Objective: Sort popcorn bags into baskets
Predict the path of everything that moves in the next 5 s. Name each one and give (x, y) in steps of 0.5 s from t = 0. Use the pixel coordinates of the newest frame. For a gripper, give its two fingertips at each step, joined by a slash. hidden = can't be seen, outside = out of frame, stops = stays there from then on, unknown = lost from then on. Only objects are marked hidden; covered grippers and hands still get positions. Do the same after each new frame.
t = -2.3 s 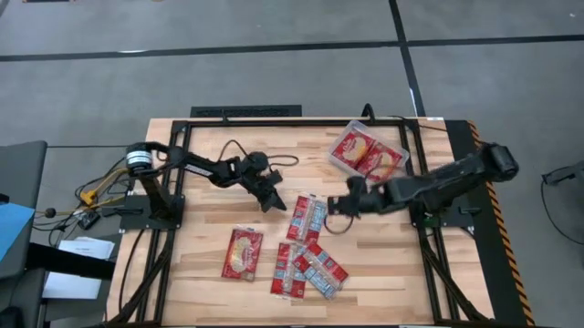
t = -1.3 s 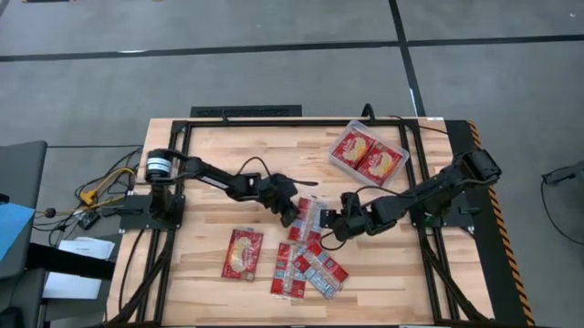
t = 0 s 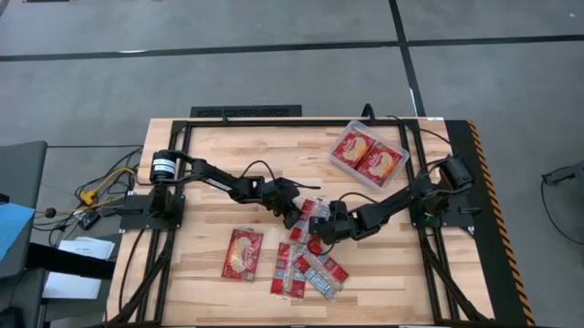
red popcorn bag: (309, 221) (328, 188) (347, 155) (354, 143) stops
robot's left gripper: (294, 216)/(294, 216) (286, 203)/(286, 203) (274, 172)/(274, 172) (272, 174)/(272, 174) (272, 173)/(272, 173) (273, 178)/(273, 178) (289, 218)/(289, 218) (302, 255)/(302, 255) (303, 278)/(303, 278) (306, 266)/(306, 266) (302, 265)/(302, 265)
robot's right gripper: (312, 223)/(320, 224) (314, 214)/(315, 214) (349, 155)/(350, 155) (364, 145)/(365, 145) (354, 146)/(357, 146) (357, 140)/(367, 142) (354, 200)/(362, 195) (347, 255)/(356, 245) (337, 267)/(345, 256) (335, 264)/(342, 252) (331, 261)/(338, 249)

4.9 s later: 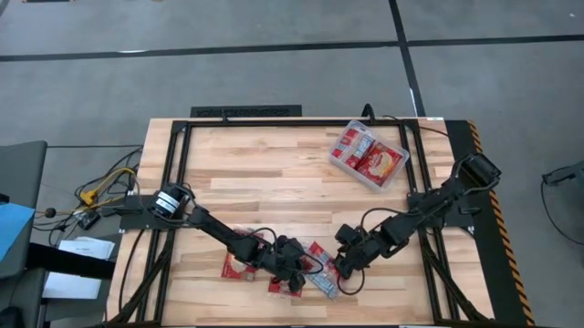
red popcorn bag: (322, 270) (322, 270) (322, 265) (322, 254) (341, 215) (374, 165) (381, 162) stops
robot's left gripper: (302, 266)/(302, 266) (302, 264)/(302, 264) (302, 259)/(302, 259) (305, 260)/(305, 260) (304, 221)/(304, 221) (288, 191)/(288, 191) (287, 191)/(287, 191) (287, 191)/(287, 191) (286, 191)/(287, 192) (285, 190)/(285, 191) (261, 222)/(262, 222)
robot's right gripper: (331, 263)/(338, 251) (331, 265)/(337, 255) (326, 272)/(330, 262) (327, 263)/(327, 263) (339, 216)/(339, 216) (386, 162)/(386, 163) (387, 168)/(388, 169) (386, 166)/(388, 166) (383, 157)/(392, 159) (383, 163)/(389, 163) (374, 156)/(379, 157)

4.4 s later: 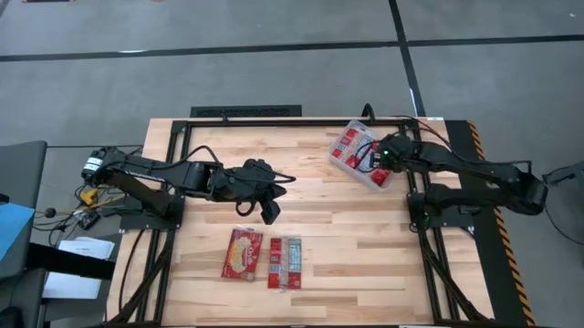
red popcorn bag: (285, 263) (285, 263) (285, 263) (285, 263) (287, 258) (302, 233) (317, 209) (336, 188) (362, 172) (382, 159) (381, 161)
robot's left gripper: (286, 189)/(286, 191) (265, 214)/(265, 214) (269, 243)/(269, 243) (278, 262)/(278, 262) (269, 262)/(269, 262) (272, 263)/(272, 263) (269, 259)/(269, 259) (273, 247)/(273, 247) stops
robot's right gripper: (383, 162)/(389, 162) (378, 160)/(384, 160) (352, 200)/(357, 197) (318, 250)/(328, 246) (284, 272)/(295, 268) (286, 265)/(295, 262) (295, 252)/(295, 252) (359, 179)/(359, 179) (384, 167)/(384, 168) (385, 164)/(386, 164) (385, 167)/(393, 169)

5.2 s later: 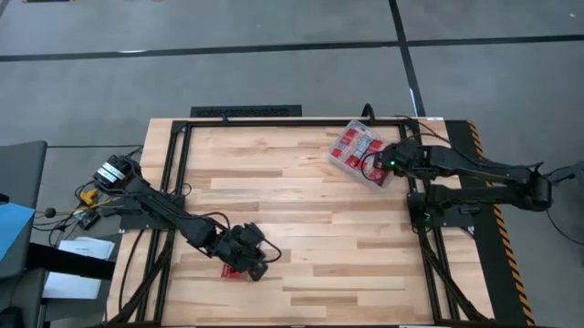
red popcorn bag: (242, 254) (249, 254) (257, 253) (263, 250) (269, 245) (276, 241) (311, 147) (349, 127) (352, 144) stops
robot's left gripper: (267, 256)/(267, 256) (222, 264)/(222, 264) (240, 263)/(240, 263) (264, 267)/(264, 267) (268, 262)/(268, 262) (273, 256)/(273, 256) (255, 192)/(255, 192) (238, 153)/(238, 153) (237, 144)/(237, 144) (235, 138)/(235, 138) (233, 133)/(233, 133)
robot's right gripper: (383, 164)/(394, 167) (354, 178)/(364, 179) (317, 222)/(324, 220) (290, 251)/(298, 248) (280, 259)/(289, 255) (287, 243)/(288, 243) (318, 157)/(318, 157) (355, 130)/(355, 130) (357, 145)/(358, 145) (362, 145)/(365, 146) (362, 147)/(376, 147)

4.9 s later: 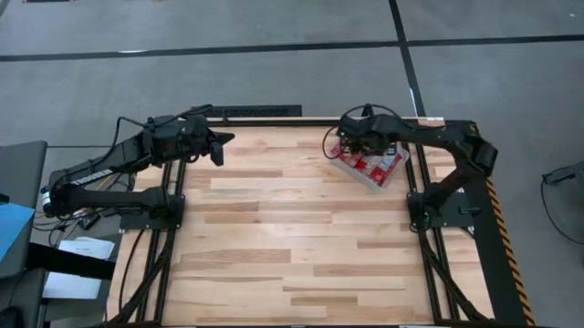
robot's left gripper: (234, 135)/(234, 135) (233, 129)/(233, 129) (249, 150)/(249, 150) (246, 176)/(246, 176) (247, 187)/(247, 187) (230, 194)/(230, 194) (229, 190)/(229, 190) (232, 186)/(232, 186) stops
robot's right gripper: (359, 149)/(371, 149) (353, 147)/(360, 141) (421, 144)/(419, 130) (373, 186)/(372, 174) (365, 185)/(366, 175) stops

